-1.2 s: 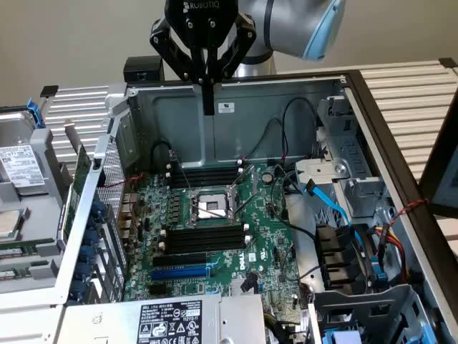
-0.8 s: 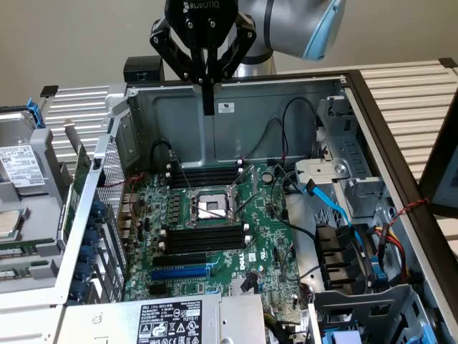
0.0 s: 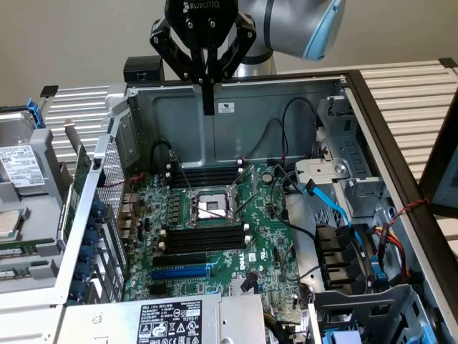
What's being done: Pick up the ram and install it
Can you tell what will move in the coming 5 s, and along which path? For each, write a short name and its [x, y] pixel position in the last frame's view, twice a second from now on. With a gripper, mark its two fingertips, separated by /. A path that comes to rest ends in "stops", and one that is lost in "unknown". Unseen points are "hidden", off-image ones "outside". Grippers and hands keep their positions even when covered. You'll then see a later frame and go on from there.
black Robotiq gripper: [206, 114]/[212, 114] [197, 114]/[202, 114] [187, 113]/[192, 113] [178, 113]/[183, 113] [164, 113]/[169, 113] [148, 113]/[153, 113] [132, 113]/[137, 113] [114, 113]/[119, 113] [95, 114]/[100, 114] [78, 117]/[83, 117] [63, 120]/[69, 119]

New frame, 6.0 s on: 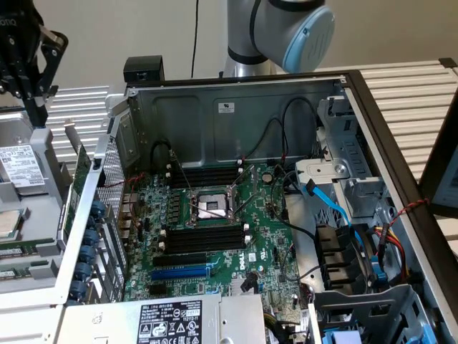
black Robotiq gripper: [37, 127]/[42, 126] [18, 131]/[24, 131] [7, 134]/[13, 133] outside outside outside outside outside outside outside outside

